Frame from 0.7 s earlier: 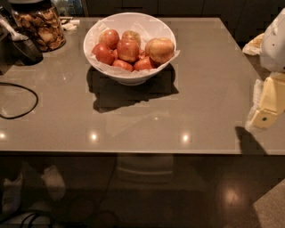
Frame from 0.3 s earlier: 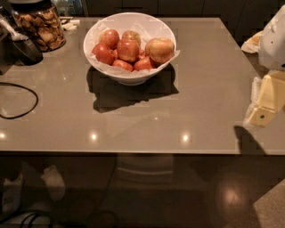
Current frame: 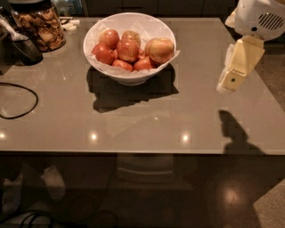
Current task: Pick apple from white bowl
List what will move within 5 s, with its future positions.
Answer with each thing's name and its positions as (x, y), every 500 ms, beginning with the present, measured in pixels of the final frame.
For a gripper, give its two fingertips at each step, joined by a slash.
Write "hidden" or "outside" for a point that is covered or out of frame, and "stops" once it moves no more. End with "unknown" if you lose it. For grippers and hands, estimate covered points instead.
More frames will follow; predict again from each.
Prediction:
robot gripper with cream fingers: (224, 91)/(229, 67) (219, 90)/(224, 66) (204, 77)/(208, 54) (191, 64)/(196, 42) (177, 56)/(182, 35) (165, 50)/(169, 29) (160, 46)/(164, 27) (158, 47)/(162, 28) (157, 52)/(161, 33) (156, 61)/(161, 41) (155, 66)/(161, 46)

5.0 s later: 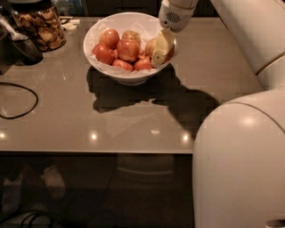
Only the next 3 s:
large yellow-red apple: (161, 50) (161, 50) (161, 50) (162, 46) (166, 34) (166, 21) (164, 16)
robot gripper with cream fingers: (155, 66)/(161, 46) (157, 63)/(161, 48) (158, 61)/(161, 48) (159, 58)/(162, 44) (162, 47)/(166, 33) (163, 36)/(166, 22) (162, 33)/(166, 17)

